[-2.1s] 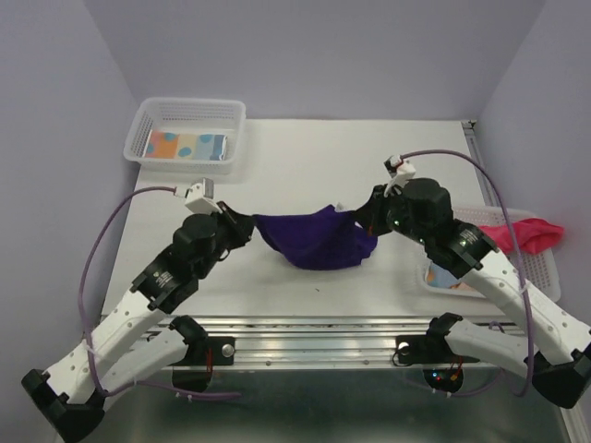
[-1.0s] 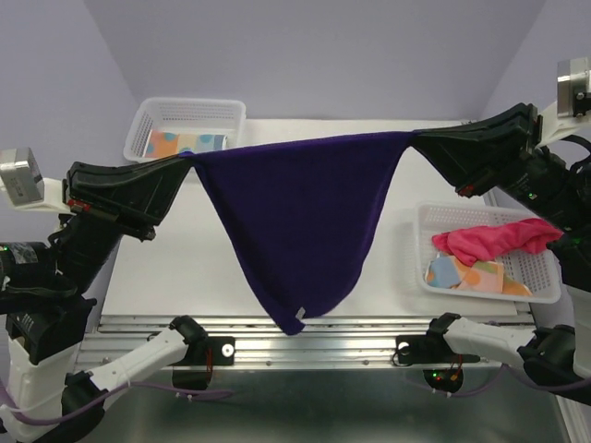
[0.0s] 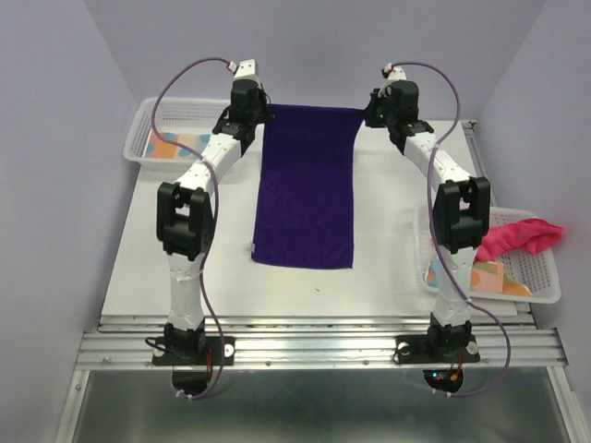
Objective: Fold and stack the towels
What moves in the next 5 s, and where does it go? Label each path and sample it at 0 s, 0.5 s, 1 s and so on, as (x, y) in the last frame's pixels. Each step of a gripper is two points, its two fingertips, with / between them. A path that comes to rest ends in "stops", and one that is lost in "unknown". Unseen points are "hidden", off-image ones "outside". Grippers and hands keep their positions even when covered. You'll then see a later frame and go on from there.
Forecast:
purple towel: (307, 187) (305, 194) (304, 212) (304, 219) (304, 220) (304, 221) (304, 222) stops
robot's left gripper: (264, 106)/(264, 106) (258, 129)/(258, 129) (253, 174)/(253, 174) (250, 201)/(250, 201) (249, 226)/(249, 226) (247, 246)/(252, 244) (240, 198)/(266, 190) (252, 180)/(275, 176) (254, 184)/(265, 182) (264, 183)/(264, 183) (257, 189)/(257, 189)
robot's right gripper: (365, 111)/(365, 111) (356, 128)/(356, 128) (357, 173)/(357, 173) (351, 201)/(351, 201) (351, 226)/(351, 226) (348, 246)/(352, 246) (336, 205)/(360, 206) (342, 185)/(360, 187) (345, 182)/(354, 183) (346, 184)/(346, 184) (349, 190)/(349, 190)

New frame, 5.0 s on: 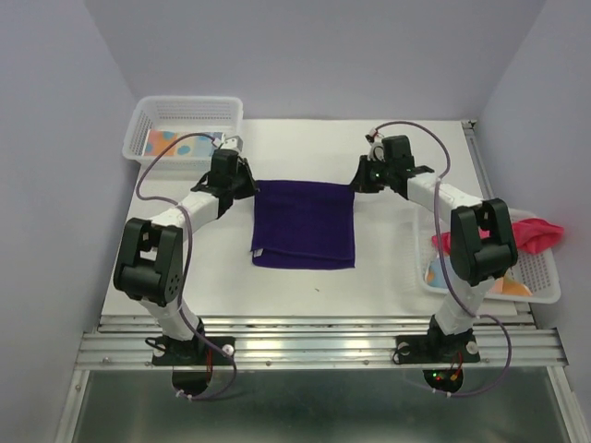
purple towel: (304, 225) (304, 241) (304, 243) (304, 244) (305, 246) (304, 246) (296, 240) (276, 189) (258, 159) (235, 134) (220, 125)
robot's left gripper: (257, 187)/(257, 187) (251, 223)/(251, 223) (251, 249)/(251, 248) (237, 251)/(261, 240) (256, 259)/(274, 252) (253, 251)/(268, 244) (256, 231)/(256, 231) (262, 154)/(262, 154) (227, 110)/(227, 110) (210, 99)/(210, 99) (186, 99)/(186, 99)
robot's right gripper: (349, 188)/(349, 188) (352, 220)/(352, 220) (351, 249)/(354, 249) (343, 247)/(363, 246) (344, 245)/(364, 243) (345, 246)/(366, 244) (347, 245)/(369, 243) (349, 241)/(372, 239) stops

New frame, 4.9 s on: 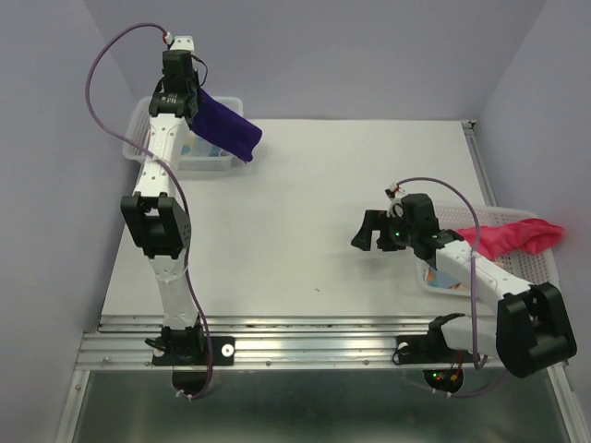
purple towel: (222, 125) (211, 130) (210, 134) (194, 140) (188, 142) stops
pink towel: (498, 240) (498, 240) (498, 240) (498, 240) (498, 240) (498, 240) (498, 240) (499, 240) (500, 240) (478, 205) (321, 159)
robot's left gripper: (187, 96)/(187, 96) (169, 114)/(169, 114) (168, 120)/(168, 120) (161, 130)/(161, 130) (142, 127)/(169, 127) (158, 95)/(190, 90) (242, 145)/(272, 143) (236, 144)/(268, 141) (232, 144)/(264, 140) (231, 155)/(263, 151) (215, 167)/(246, 157)
robot's right gripper: (351, 242)/(374, 241) (351, 245)/(375, 244) (350, 243)/(374, 244) (351, 241)/(376, 241) (351, 236)/(376, 237) (388, 192)/(417, 202) (474, 212)/(497, 236) (478, 227)/(499, 249) (487, 234)/(489, 237) (509, 171)/(512, 174) (321, 115)/(324, 114)

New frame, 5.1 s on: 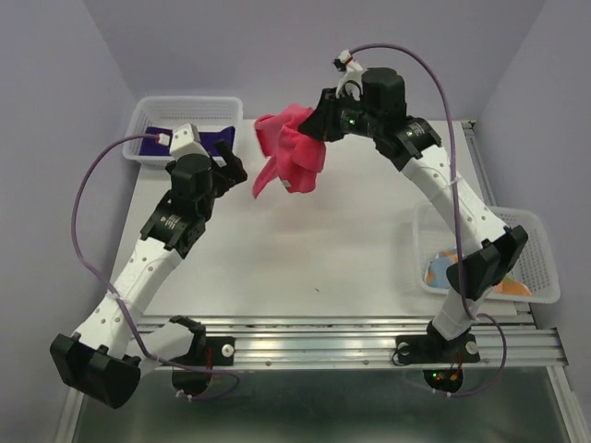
pink towel: (290, 150) (312, 214) (316, 227) (316, 227) (315, 226) (310, 217) (310, 211) (313, 209) (313, 209) (313, 210) (304, 201)
robot's left gripper: (207, 173)/(238, 160) (193, 184)/(221, 165) (216, 235)/(243, 220) (223, 249)/(249, 235) (226, 237)/(240, 230) (239, 229)/(239, 229) (242, 223)/(242, 223) (242, 223)/(242, 223) (243, 222)/(243, 222) (245, 219)/(245, 219) (249, 185)/(249, 185)
robot's right gripper: (302, 123)/(305, 123) (340, 187)/(362, 192) (309, 226)/(335, 221) (309, 262)/(336, 259) (317, 248)/(345, 246) (321, 213)/(348, 210) (308, 240)/(336, 235) (301, 246)/(326, 247) (299, 244)/(307, 245) (317, 252)/(317, 252) (324, 208)/(324, 208)

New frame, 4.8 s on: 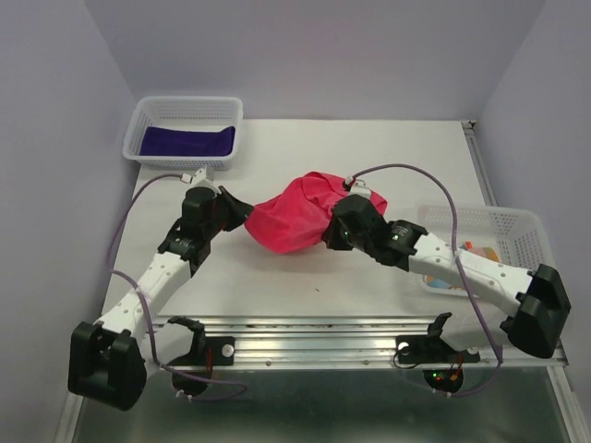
pink towel: (312, 211) (292, 186) (279, 163) (279, 154) (289, 189) (294, 220) (309, 196) (308, 194) (308, 203) (309, 215) (309, 220)
robot's left gripper: (251, 207)/(251, 207) (231, 137)/(231, 137) (211, 69)/(211, 69) (185, 89)/(185, 89) (197, 125)/(197, 125) (219, 104)/(219, 104) (246, 113)/(246, 113) (254, 108)/(254, 108) (252, 138)/(252, 138) (253, 167)/(253, 167) (256, 205)/(256, 205)
robot's right gripper: (324, 233)/(324, 233) (333, 163)/(333, 163) (346, 77)/(346, 77) (357, 87)/(357, 87) (364, 126)/(364, 126) (359, 105)/(359, 105) (358, 111)/(358, 111) (352, 121)/(352, 121) (347, 144)/(347, 144) (351, 174)/(351, 174) (354, 205)/(354, 205)

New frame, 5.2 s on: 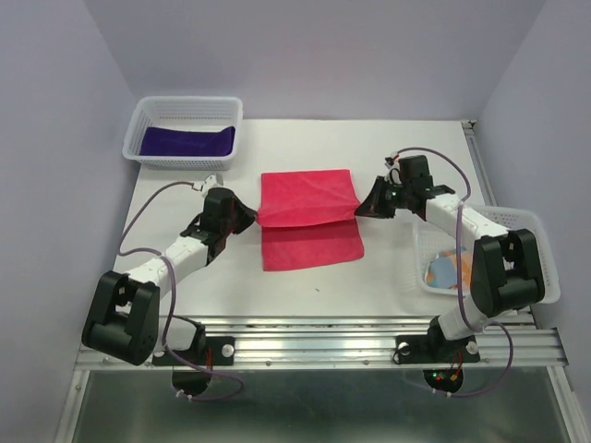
pink towel: (309, 221) (309, 222) (309, 224) (310, 226) (311, 227) (311, 227) (311, 227) (311, 228) (312, 233) (313, 245) (314, 250)
robot's left gripper: (255, 213)/(255, 213) (264, 236)/(264, 236) (260, 248)/(260, 248) (260, 251)/(260, 251) (249, 264)/(267, 254) (251, 209)/(277, 198) (252, 193)/(269, 186) (266, 188)/(266, 188) (264, 197)/(264, 197) (267, 234)/(267, 234) (266, 250)/(266, 250)
robot's right gripper: (355, 213)/(355, 213) (355, 232)/(355, 232) (358, 242)/(358, 242) (361, 246)/(361, 246) (359, 252)/(375, 257) (342, 189)/(364, 193) (341, 182)/(355, 181) (346, 183)/(346, 183) (352, 192)/(352, 192) (358, 229)/(358, 229) (363, 243)/(363, 243)

